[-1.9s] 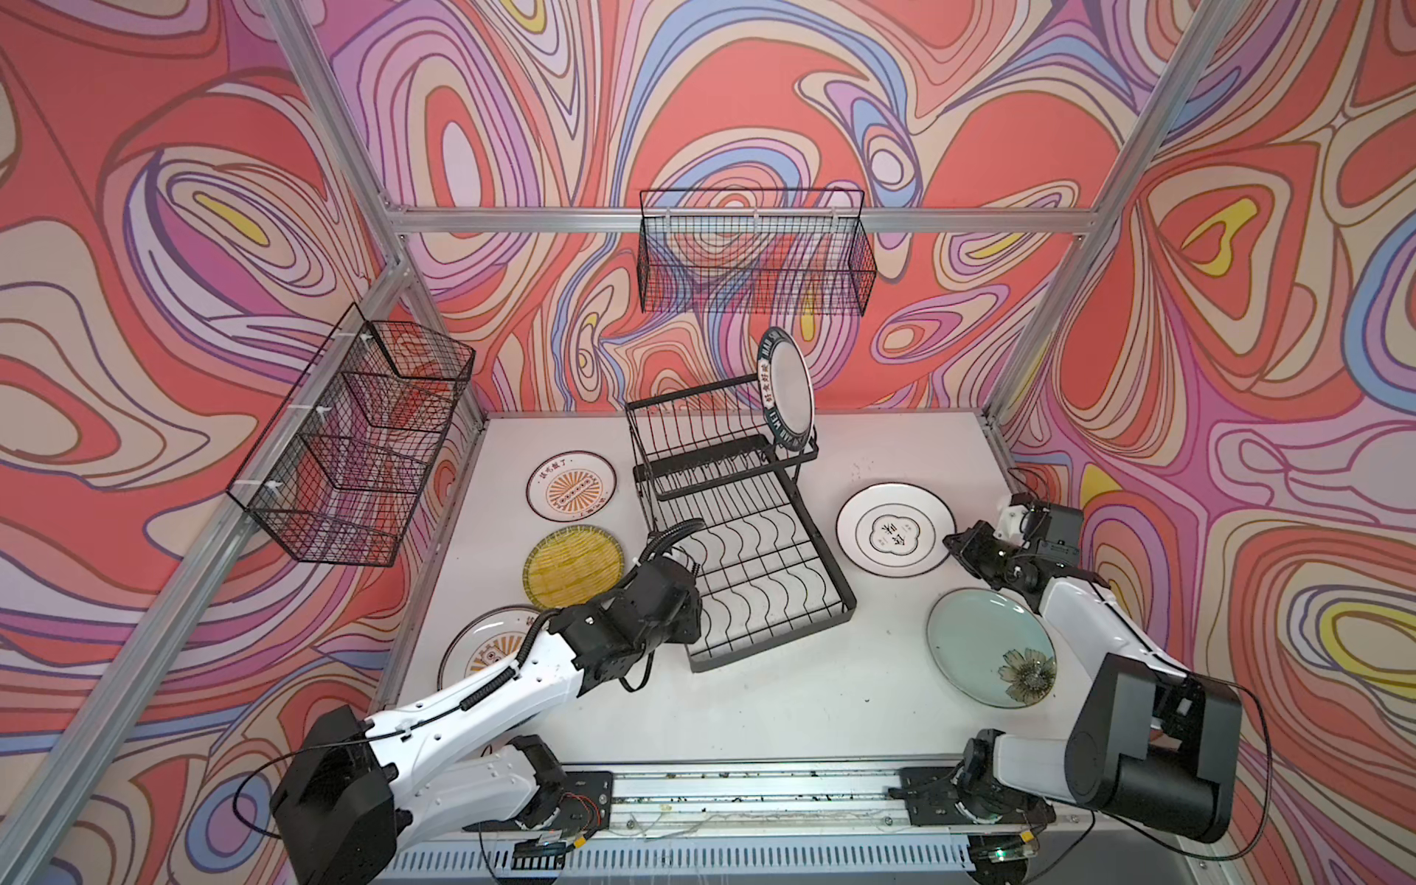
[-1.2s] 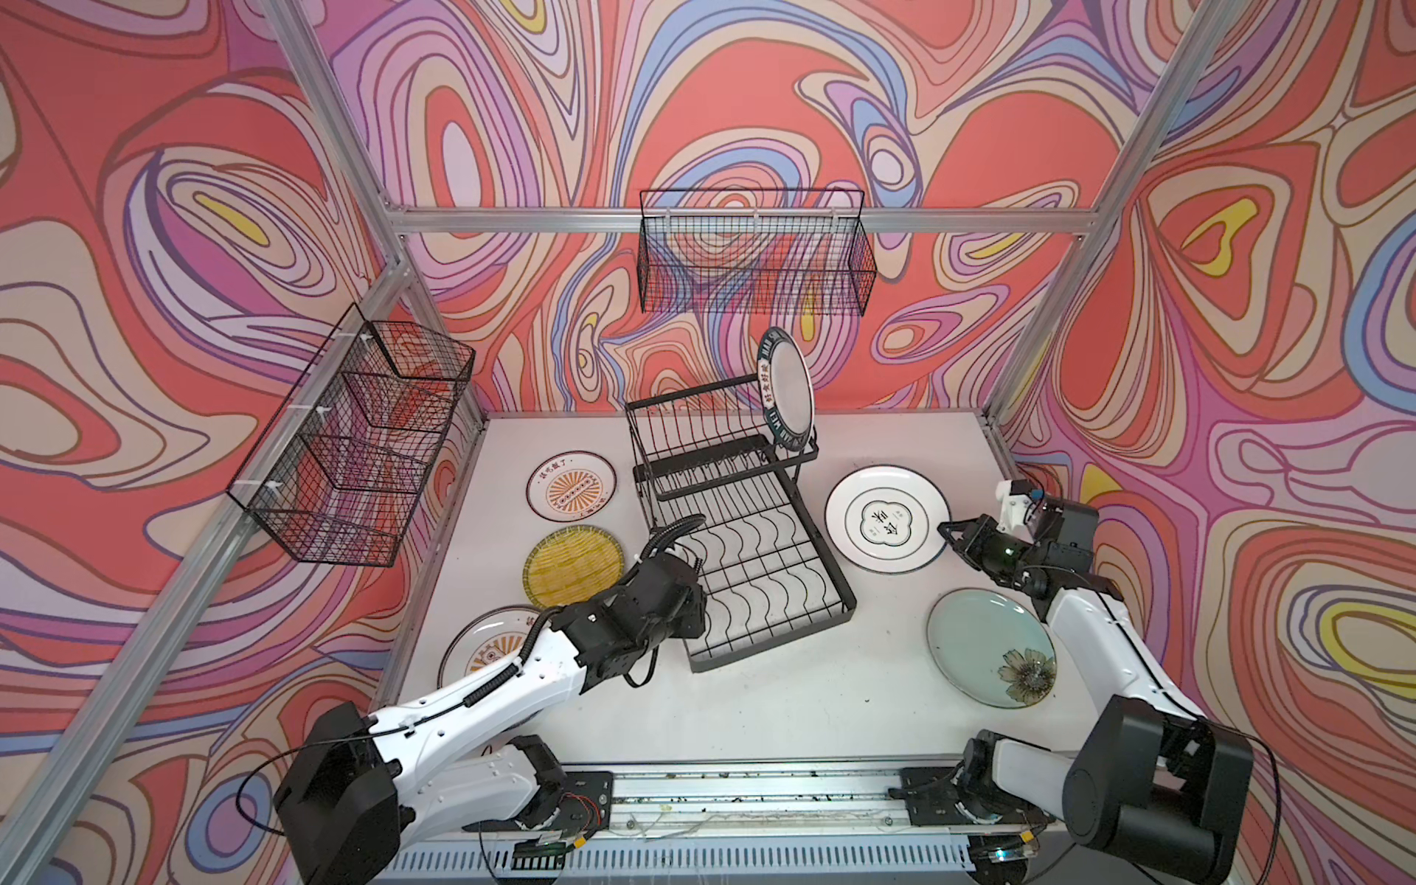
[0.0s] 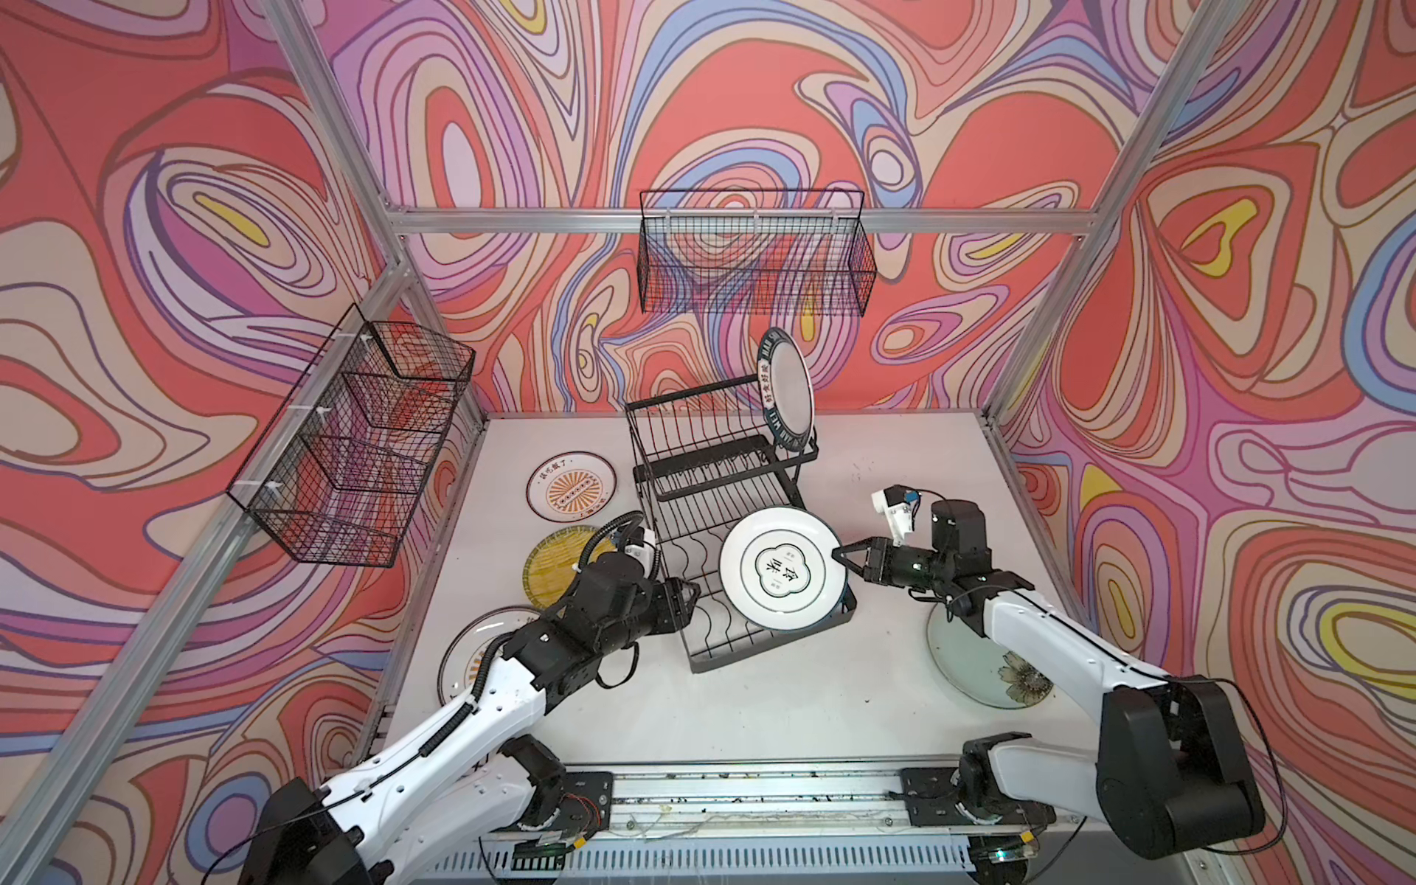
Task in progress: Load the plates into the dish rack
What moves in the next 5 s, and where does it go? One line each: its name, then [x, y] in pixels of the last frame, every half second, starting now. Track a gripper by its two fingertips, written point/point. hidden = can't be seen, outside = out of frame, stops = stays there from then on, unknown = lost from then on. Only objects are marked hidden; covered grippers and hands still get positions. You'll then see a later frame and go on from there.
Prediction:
white plate with black rim and central motif: [783, 569] [765, 573] [748, 577] stops
robot's left gripper: [673, 592]/[699, 588] [692, 588]/[714, 584] [696, 588]/[715, 584] [699, 587]/[715, 584] [702, 584]/[710, 582] [705, 575]/[707, 574] [703, 578]/[704, 578] [701, 579]/[703, 579] [697, 578]/[699, 577] [688, 580]/[696, 577] [661, 578]/[681, 575]
robot's right gripper: [833, 553]/[833, 553] [800, 563]/[800, 563] [797, 559]/[797, 559] [796, 560]/[797, 560] [797, 560]/[797, 560] [798, 556]/[798, 556] [794, 561]/[796, 563] [786, 567]/[789, 568] [777, 573]/[777, 573] [770, 569]/[770, 569] [781, 565]/[781, 565]

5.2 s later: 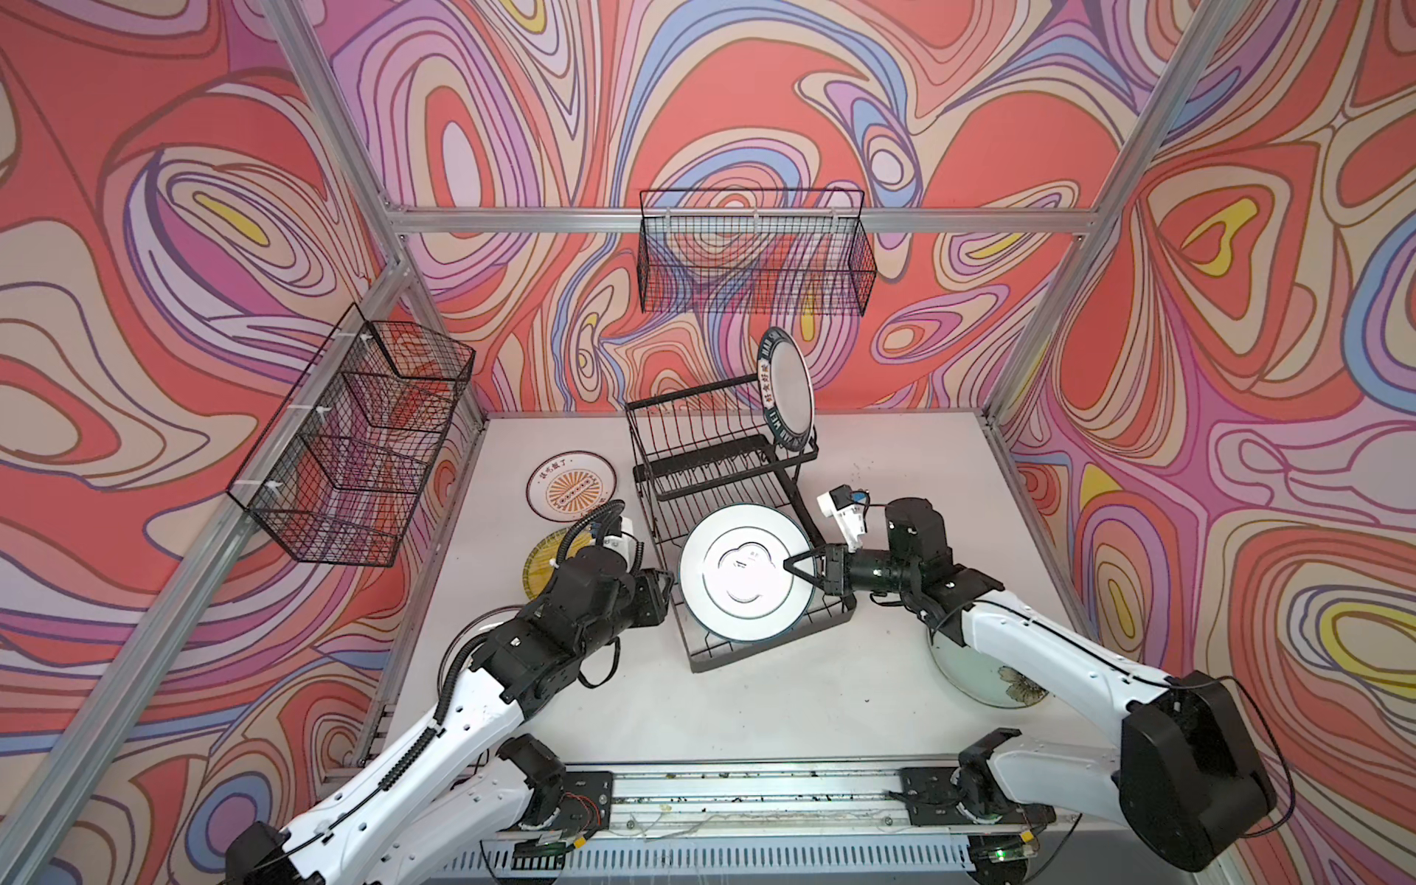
white plate with black rim and central motif: [746, 573] [757, 504] [750, 462] [743, 420] [737, 378] [750, 376] [753, 374] [753, 379] [752, 385] stops
robot's right gripper: [784, 564]/[784, 564] [800, 499]/[800, 499] [800, 429]/[800, 429] [777, 393]/[778, 393] [774, 386]/[775, 386] [786, 384]/[787, 384] [790, 383]/[791, 382] [786, 389]/[787, 389] [786, 392]/[787, 392] [785, 399]/[786, 399] [785, 405]/[786, 405]

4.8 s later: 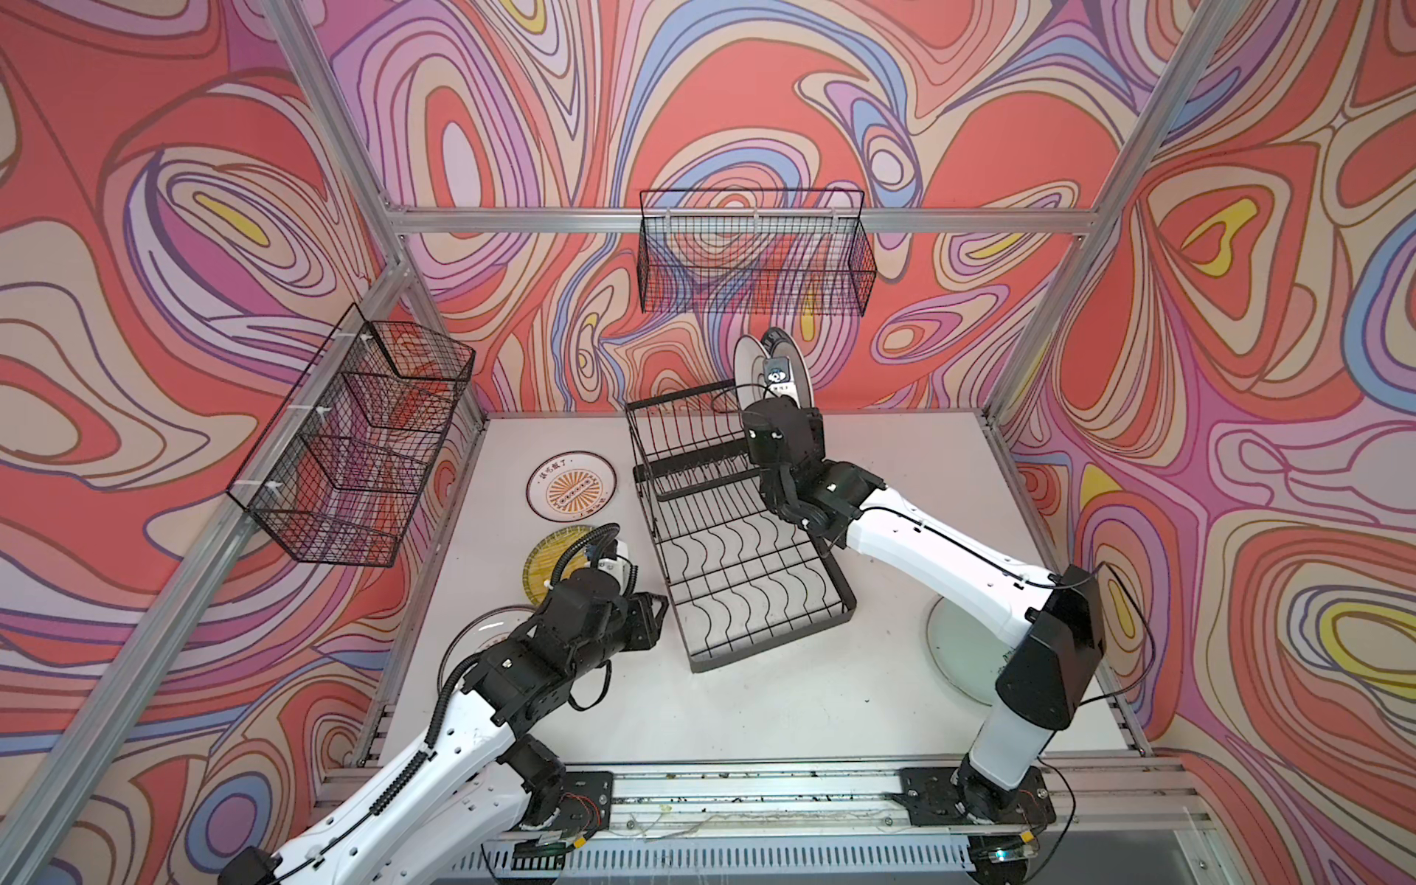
robot's right gripper: [785, 405]/[786, 404] [786, 406]/[787, 406] [780, 411]/[790, 410] [773, 411]/[797, 409] [773, 407]/[805, 404] [767, 405]/[812, 399] [813, 405]/[858, 404] [854, 433]/[895, 438] [908, 502]/[944, 522] [927, 560]/[957, 588] [923, 574]/[949, 601]

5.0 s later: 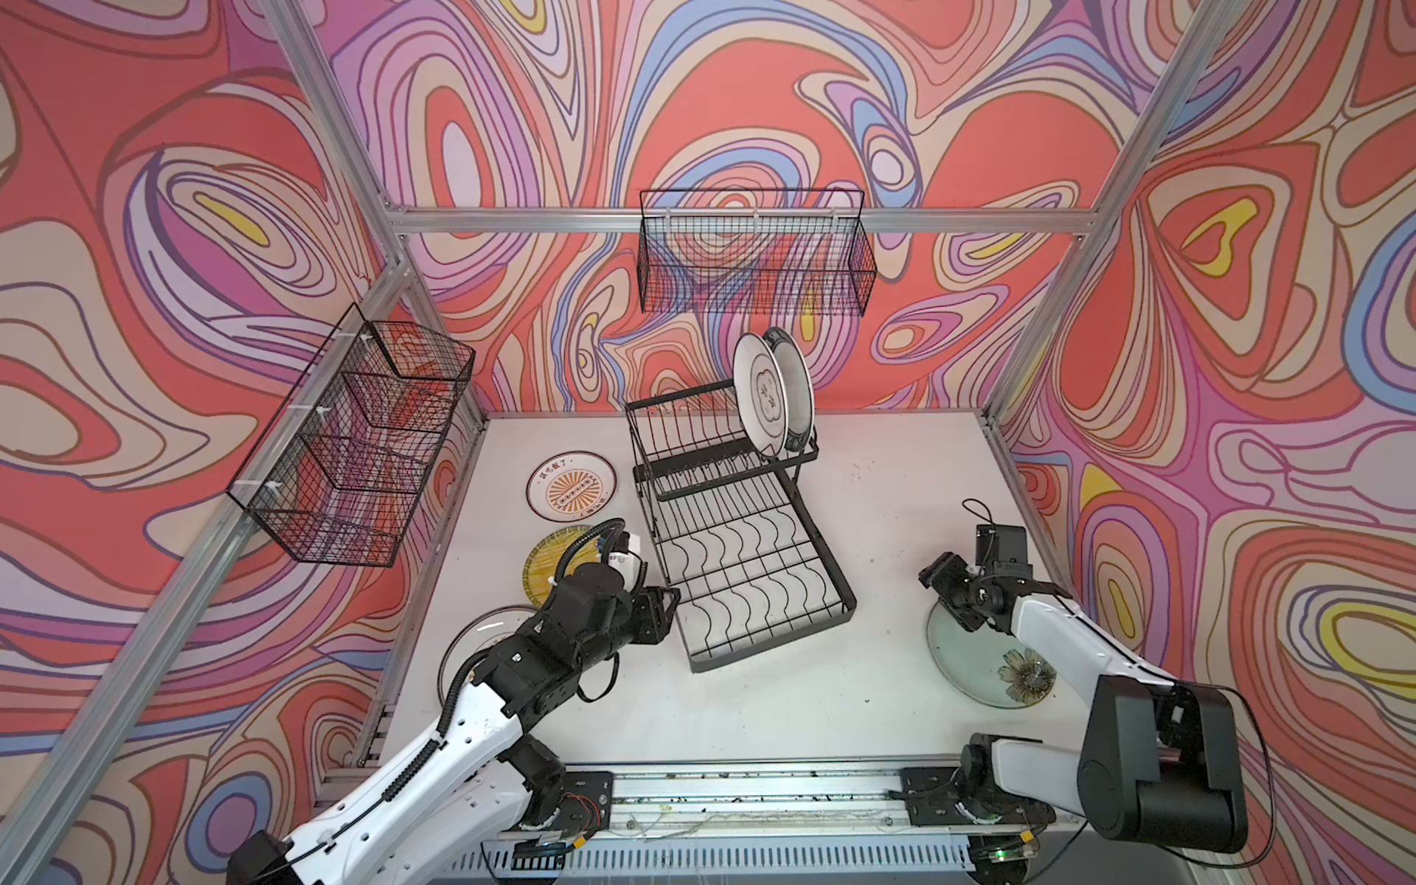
pale green flower plate: [989, 648] [980, 637] [966, 618] [951, 595] [931, 569] [903, 527] [889, 509] stops
robot's right gripper: [923, 575]/[948, 601] [917, 568]/[940, 594] [911, 551]/[931, 576] [905, 531]/[923, 554] [889, 507]/[905, 529] [858, 475]/[874, 494] [848, 466]/[865, 483] [890, 470]/[909, 487] [943, 498]/[959, 519] [933, 518]/[948, 538] [923, 518]/[936, 535]

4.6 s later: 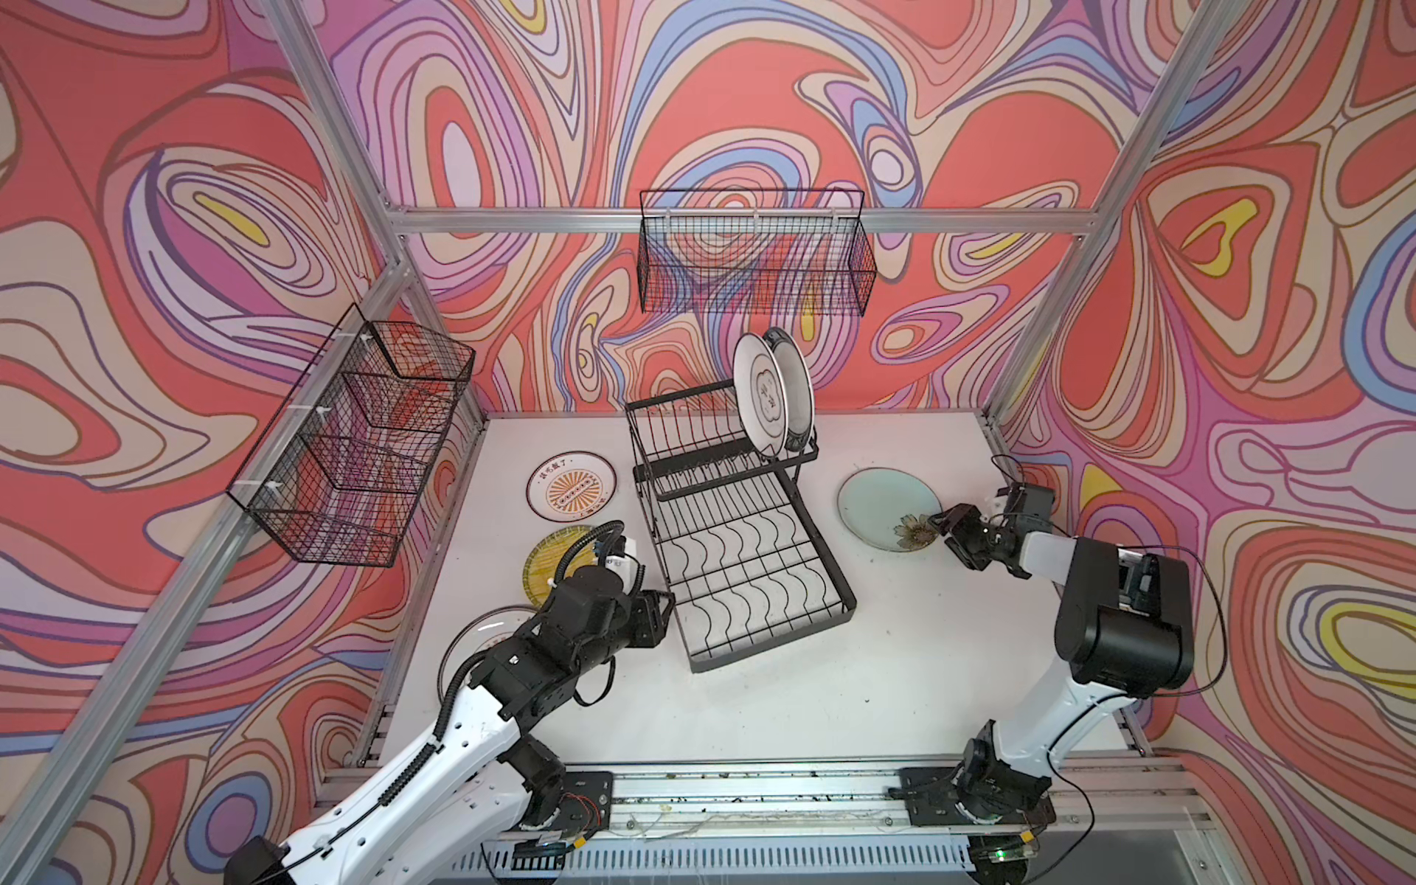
pale green flower plate: [889, 509] [889, 509] [888, 509] [886, 508] [882, 508] [879, 507] [887, 504] [898, 493] [898, 499] [879, 515] [841, 525]
robot's right gripper: [930, 520]/[945, 540] [922, 516]/[934, 533] [920, 513]/[927, 525] [921, 518]/[924, 523] [920, 522]/[920, 524] [917, 524]/[917, 525] [921, 521]/[922, 522] [943, 499]/[943, 500] [943, 515]/[943, 516] [934, 526]/[935, 527] [889, 529]/[889, 529]

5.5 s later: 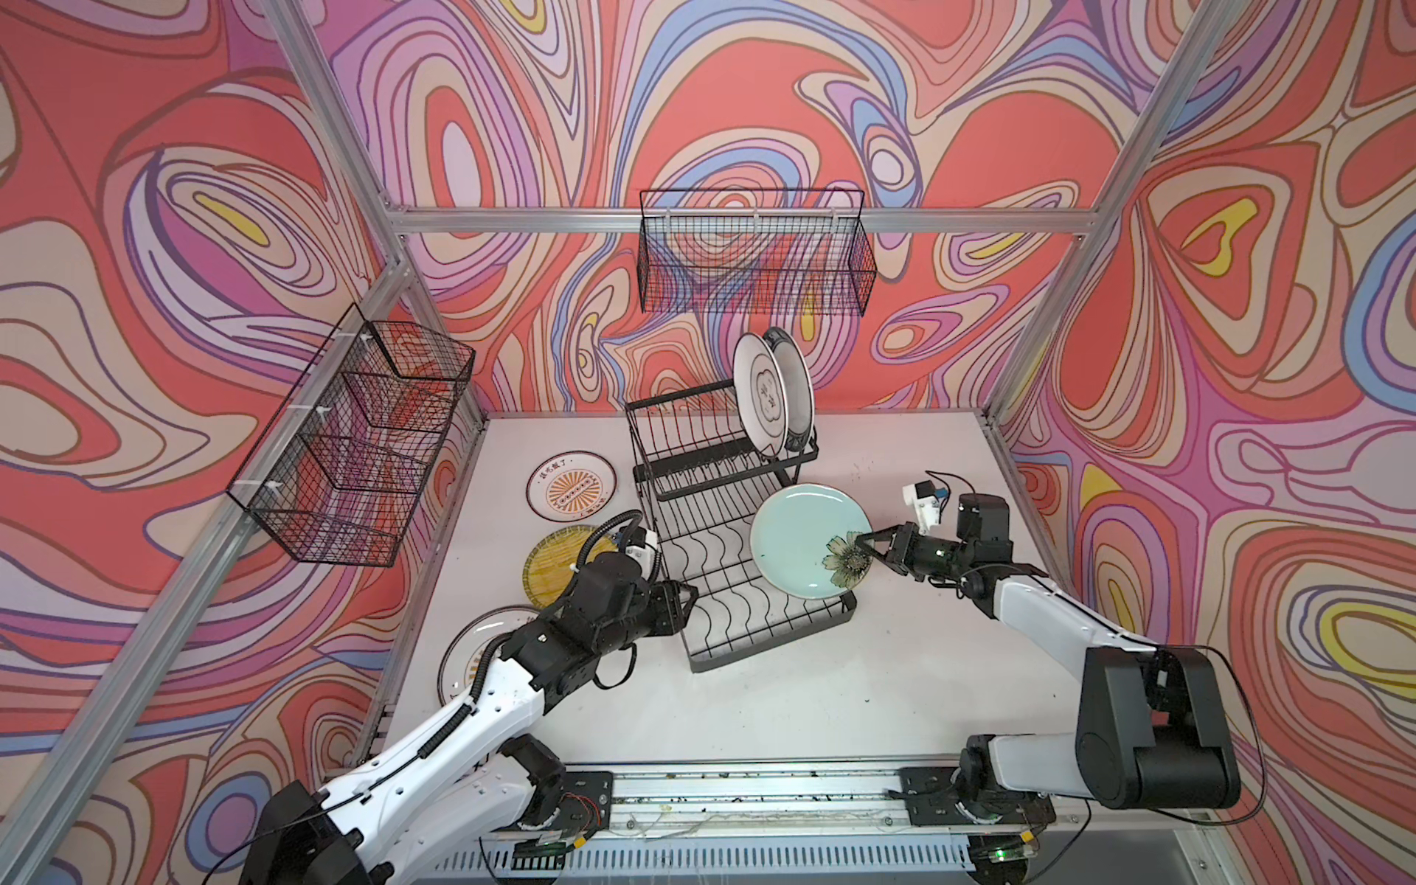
pale green flower plate: [810, 542] [780, 549] [762, 561] [750, 574] [748, 577] [747, 573] [742, 571] stops
robot's right gripper: [857, 540]/[857, 540] [826, 545]/[826, 545] [808, 550]/[808, 550] [795, 560]/[795, 560] [793, 562]/[793, 562] [793, 558]/[793, 558] [786, 557]/[787, 557] [775, 564]/[777, 564] [766, 568]/[769, 569] [763, 564]/[765, 565] [761, 557]/[763, 558]

